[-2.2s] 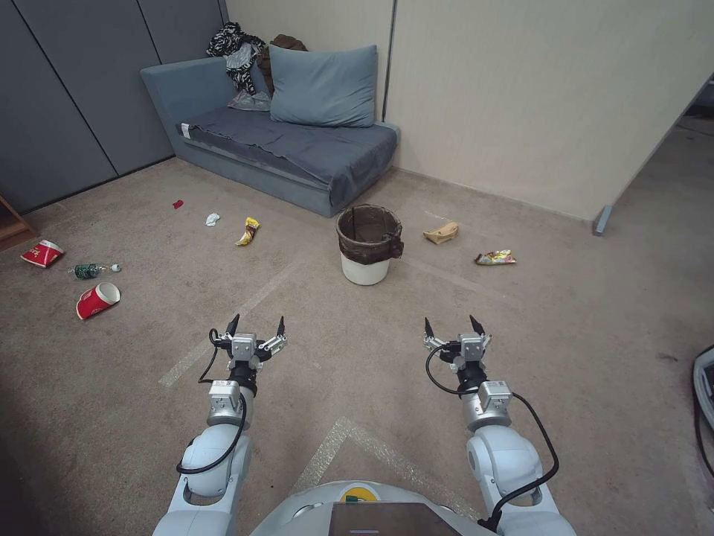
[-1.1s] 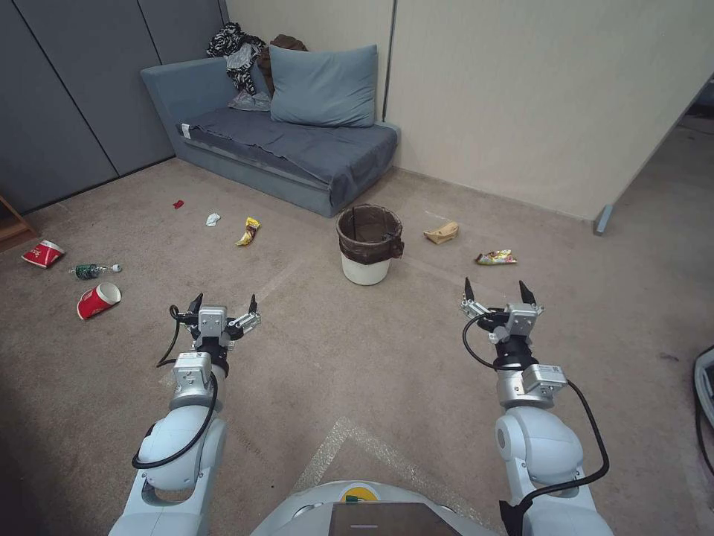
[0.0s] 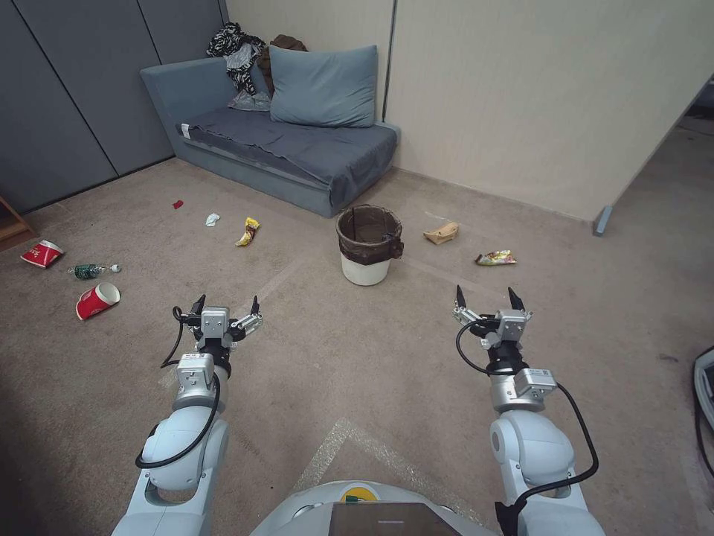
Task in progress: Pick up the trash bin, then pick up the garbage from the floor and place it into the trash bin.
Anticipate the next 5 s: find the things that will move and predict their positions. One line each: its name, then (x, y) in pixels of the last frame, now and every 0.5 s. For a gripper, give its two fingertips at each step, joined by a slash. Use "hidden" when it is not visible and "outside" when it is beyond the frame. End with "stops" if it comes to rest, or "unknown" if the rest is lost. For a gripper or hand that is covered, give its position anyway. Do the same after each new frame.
white trash bin with brown liner: (368, 245) (371, 263) (374, 294) (379, 332) (380, 339) (380, 339) (380, 339) (380, 339) (380, 339) (380, 340) (375, 343)
colorful foil snack wrapper: (495, 258) (507, 277) (525, 305) (548, 342) (552, 350) stops
brown paper bag: (442, 233) (449, 248) (459, 271) (473, 299) (475, 304) stops
robot's left gripper: (206, 295)/(257, 295) (208, 295)/(258, 295) (208, 295)/(259, 295) (209, 295)/(260, 295) (214, 295)/(264, 296) (269, 304)/(310, 304) (309, 317)/(340, 316) (319, 319)/(350, 318) (327, 324)/(357, 324) (327, 329)/(349, 328) (338, 337)/(343, 336)

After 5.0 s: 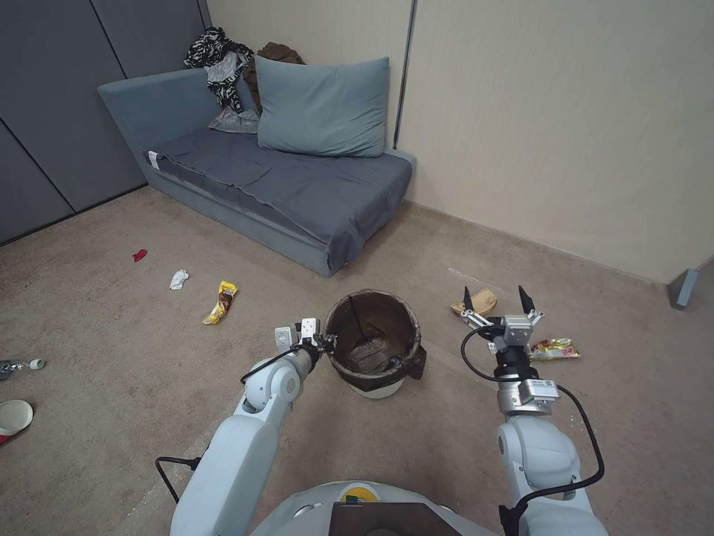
white trash bin with brown liner: (375, 343) (376, 347) (358, 339) (340, 332) (335, 325) (335, 326) stops
colorful foil snack wrapper: (552, 350) (556, 352) (554, 351) (552, 350) (552, 350) (552, 350) (552, 350) (563, 366) (573, 382) stops
brown paper bag: (475, 304) (477, 305) (476, 304) (475, 304) (475, 304) (475, 304) (475, 304) (481, 317) (486, 329) stops
robot's left gripper: (337, 336)/(344, 336) (341, 343)/(342, 343) (324, 329)/(325, 328) (300, 312)/(302, 312) (290, 303)/(291, 304) stops
robot's right gripper: (519, 287)/(467, 287) (517, 287)/(465, 287) (513, 285)/(462, 284) (508, 285)/(458, 284) (509, 286)/(460, 284) (521, 289)/(470, 285) (521, 290)/(470, 286) (520, 291)/(469, 286) (519, 291)/(469, 287) (520, 286)/(469, 284) (535, 285)/(484, 279)

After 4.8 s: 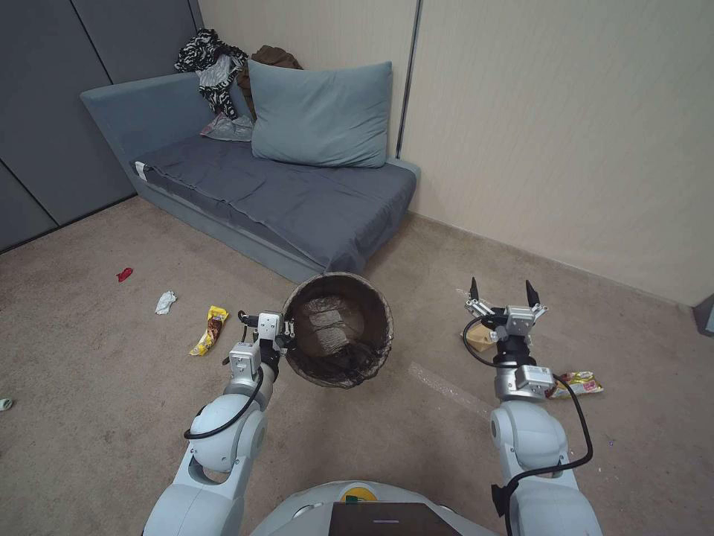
robot's right gripper: (527, 281)/(475, 277) (548, 313)/(499, 302) (563, 347)/(515, 334) (572, 370)/(524, 356) (575, 381)/(528, 366) (579, 391)/(533, 373) (569, 395)/(527, 378) (570, 400)/(529, 382) (575, 404)/(533, 386) (570, 400)/(536, 384) (568, 404)/(552, 396)

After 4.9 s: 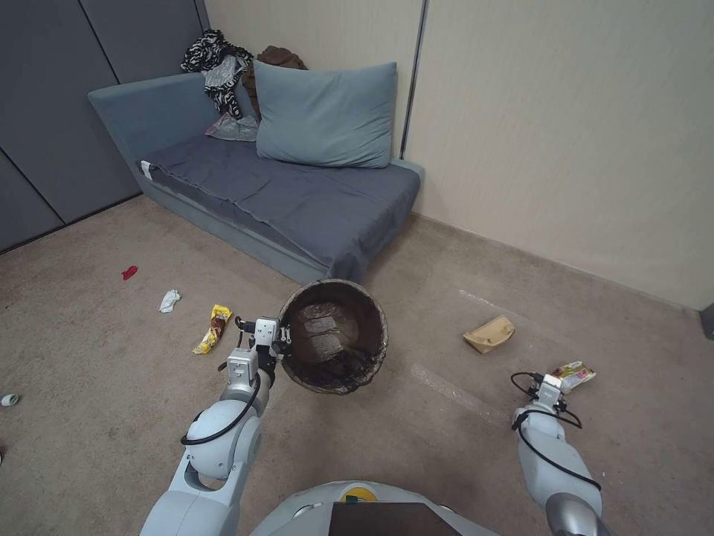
white trash bin with brown liner: (332, 336) (331, 335) (331, 335) (337, 339) (345, 342) stops
colorful foil snack wrapper: (570, 379) (568, 377) (575, 371) (566, 301) (485, 240) (424, 256) (373, 289) (332, 318) (337, 331) (342, 343) (341, 346)
robot's left gripper: (289, 312)/(291, 313) (289, 311)/(290, 311) (289, 311)/(290, 311) (294, 316)/(295, 316) (302, 319)/(304, 319) stops
robot's right gripper: (568, 403)/(548, 394) (566, 405)/(566, 405) (572, 397)/(571, 397) (571, 318)/(571, 318) (473, 259)/(473, 259) (381, 273)/(381, 273) (340, 316)/(340, 316) (338, 340)/(338, 340) (349, 333)/(334, 347) (363, 326)/(328, 358) (412, 264)/(366, 289)

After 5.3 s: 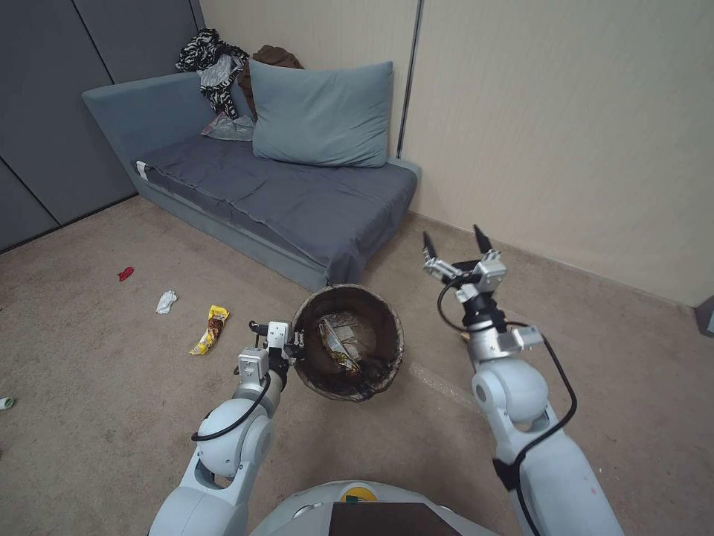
brown paper bag: (486, 333) (486, 333) (486, 333) (486, 333) (486, 333) (486, 333) (486, 332) (484, 330) (482, 327) (480, 324) (482, 314)
robot's right gripper: (478, 226)/(431, 231) (500, 232)/(459, 224) (506, 257)/(467, 248) (509, 282)/(472, 274) (511, 300)/(476, 291) (516, 315)/(481, 306) (515, 330)/(481, 321) (506, 346)/(473, 335) (491, 345)/(470, 337) (484, 340)/(478, 338) (485, 334)/(482, 332)

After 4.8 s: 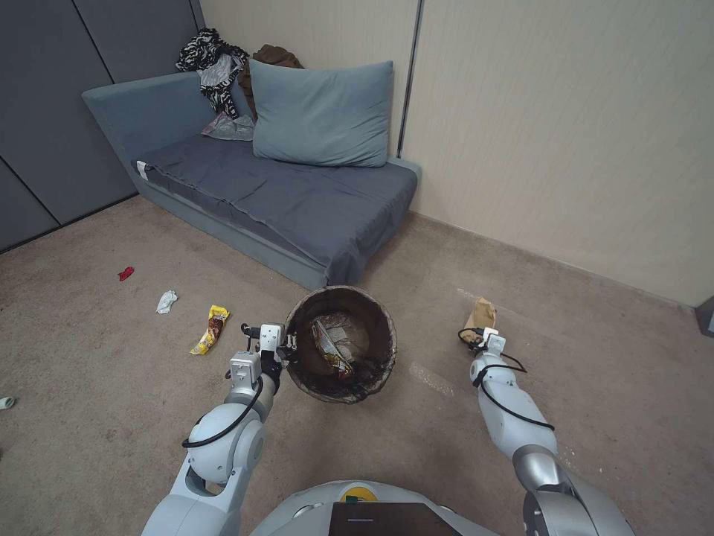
brown paper bag: (480, 322) (484, 304) (452, 245) (388, 255) (354, 297) (346, 326) (340, 346) (341, 334) (333, 333) stops
robot's right gripper: (484, 337)/(480, 336) (488, 318)/(485, 317) (461, 239)/(457, 239) (395, 256)/(391, 258) (359, 300)/(355, 303) (354, 324)/(347, 330) (363, 321)/(338, 341) (372, 319)/(337, 348) (404, 276)/(360, 302) (467, 300)/(422, 302) (466, 300)/(422, 302)

